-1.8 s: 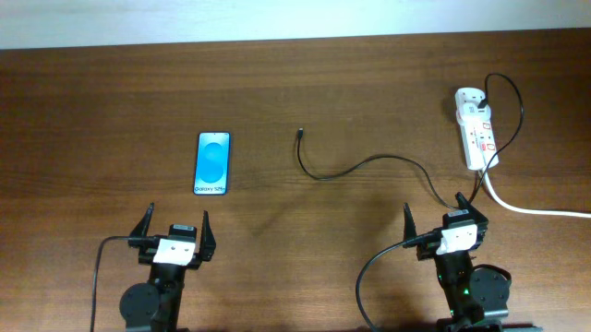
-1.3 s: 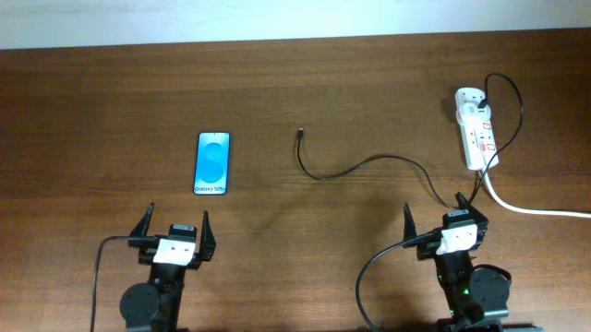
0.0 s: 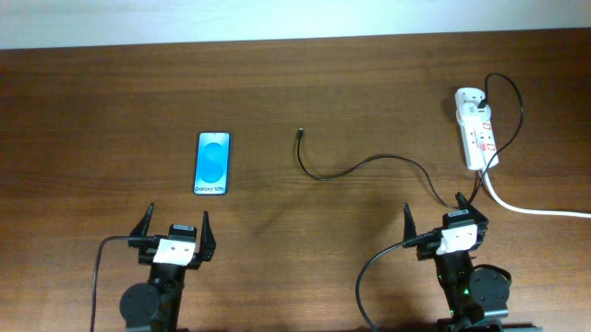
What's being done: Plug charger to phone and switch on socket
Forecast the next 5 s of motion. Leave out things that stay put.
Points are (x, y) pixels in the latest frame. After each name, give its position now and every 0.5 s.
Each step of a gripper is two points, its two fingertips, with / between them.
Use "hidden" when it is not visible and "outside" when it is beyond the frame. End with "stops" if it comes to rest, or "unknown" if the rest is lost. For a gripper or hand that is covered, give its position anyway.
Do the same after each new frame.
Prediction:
robot's left gripper: (152, 207)/(203, 213) (150, 207)/(201, 213) (163, 197)/(214, 210) (177, 134)/(223, 154) (179, 107)/(219, 116) (188, 127)/(229, 132) (191, 158)/(231, 159) (190, 156)/(229, 155) (194, 161)/(232, 161) (195, 165)/(230, 165) (197, 165)/(228, 164)

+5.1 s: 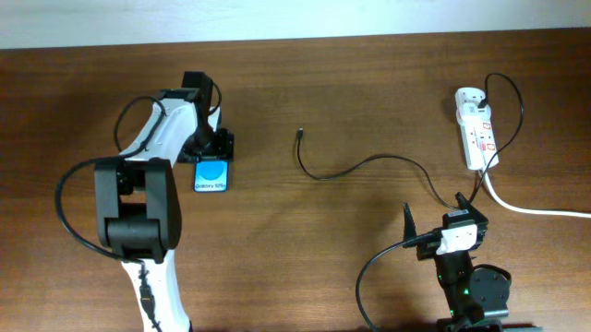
blue-screen smartphone: (212, 160) (218, 149) (223, 142) (226, 138) (229, 137) (254, 119) (266, 109) (279, 128) (283, 139) (289, 146) (292, 146)
robot's left gripper: (197, 163)/(228, 161) (203, 151)/(234, 147) (209, 143)/(238, 133) (213, 141)/(240, 125) (217, 141)/(242, 123) (250, 135)/(260, 102) (267, 123)/(270, 86) (274, 143)/(283, 111) (274, 154)/(285, 123) (286, 163)/(300, 133) (286, 162)/(299, 132)
robot's right gripper: (407, 204)/(456, 194) (407, 204)/(456, 194) (407, 204)/(456, 194) (407, 204)/(455, 195) (396, 187)/(442, 173) (371, 189)/(408, 173) (372, 174)/(406, 177) (330, 135)/(357, 138) (292, 143)/(310, 151) (288, 145)/(298, 149) (295, 146)/(296, 147)

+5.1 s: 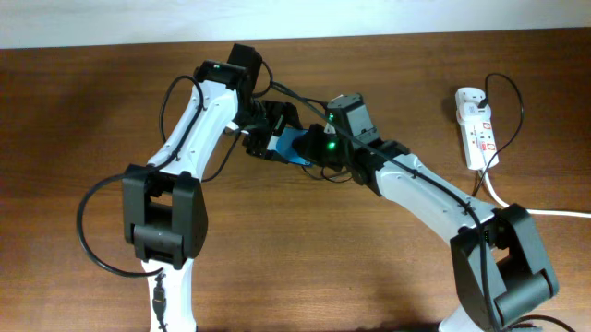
blue-screen smartphone: (293, 146) (309, 134) (330, 115) (324, 87) (319, 68) (314, 62) (312, 60) (300, 56) (254, 47) (249, 56) (213, 64)
robot's left gripper: (287, 161)/(300, 131) (288, 157)/(308, 118) (273, 94)/(284, 67) (279, 91)/(286, 65) (285, 62)/(292, 32) (316, 62)/(320, 50) (314, 55)/(316, 49) (315, 53)/(316, 51) (260, 39)/(260, 38) (258, 48)/(258, 47) (225, 56)/(224, 55)
robot's right gripper: (297, 144)/(298, 144) (304, 135)/(304, 135) (375, 101)/(375, 102) (344, 66)/(344, 66) (314, 72)/(314, 73) (312, 66)/(312, 66) (313, 64)/(313, 65) (315, 51)/(314, 68) (320, 64)/(334, 92) (344, 127)/(367, 144) (325, 108)/(348, 113)

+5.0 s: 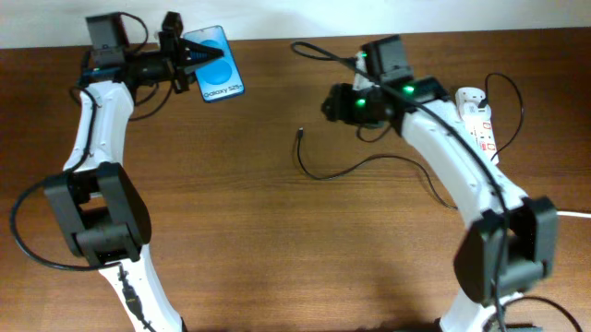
blue-screen smartphone: (213, 64) (213, 63) (213, 63) (213, 63) (217, 63) (252, 46) (279, 45) (284, 46) (284, 46) (290, 49) (291, 50)
black charger cable: (416, 163) (416, 163) (416, 163) (415, 163) (408, 156) (397, 158) stops
robot's left gripper: (225, 56)/(224, 55) (222, 55)/(222, 54) (221, 54)/(221, 53) (221, 54)/(221, 53) (222, 53)/(222, 52) (273, 33)/(273, 32) (290, 32)/(290, 32) (293, 37)/(292, 36) (292, 36)/(292, 36) (301, 40)/(301, 39) (300, 40)/(300, 39)
robot's right gripper: (325, 108)/(348, 113) (303, 125)/(318, 128) (290, 142)/(301, 144) (291, 140)/(296, 141) (307, 106)/(307, 106) (298, 128)/(298, 128) (291, 119)/(291, 119) stops

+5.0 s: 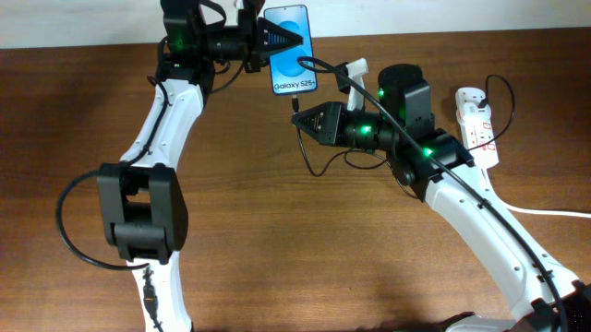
blue-screen smartphone: (291, 50) (287, 49) (287, 49) (288, 49) (292, 50) (290, 50) (289, 48) (287, 50) (280, 66) (283, 78) (278, 107)
black charger cable: (393, 157) (393, 157) (393, 157) (393, 157) (393, 157) (393, 156) (393, 155) (393, 156) (389, 161) (394, 161) (389, 169)
robot's left gripper: (300, 40)/(300, 39) (297, 39)/(297, 38) (297, 39)/(297, 38) (298, 40)/(298, 39) (302, 41)/(302, 40) (301, 41)/(301, 40) (299, 39)/(299, 38) (299, 38)/(299, 37) (292, 48)/(292, 47) (293, 67)/(293, 67) (281, 107)/(281, 107)
robot's right gripper: (295, 119)/(295, 119) (295, 118)/(295, 118) (295, 118)/(295, 118) (295, 117)/(296, 117) (298, 115)/(298, 115) (297, 113)/(297, 113) (294, 112)/(295, 112) (297, 110)/(297, 110) (308, 103)/(314, 105) (329, 125)/(343, 129) (332, 128)/(349, 132)

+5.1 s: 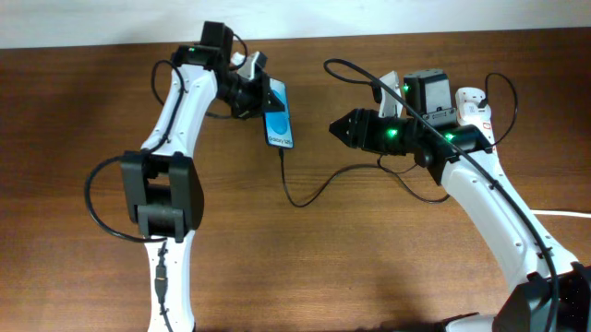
blue-screen smartphone: (277, 113) (255, 136) (249, 139) (245, 141) stops
black charger cable: (388, 171) (380, 181) stops
robot's left gripper: (282, 109)/(283, 109) (262, 132)/(262, 132) (251, 136)/(265, 132) (238, 140)/(254, 137) (228, 139)/(249, 137) (197, 68)/(224, 65) (162, 51)/(211, 44) stops
robot's right gripper: (333, 129)/(350, 133) (332, 133)/(352, 137) (332, 133)/(353, 137) (331, 132)/(353, 138) (331, 132)/(354, 138) (348, 130)/(381, 133) (549, 115)/outside (563, 107)/outside (502, 119)/(533, 138) (488, 123)/(518, 141) (487, 122)/(517, 141)

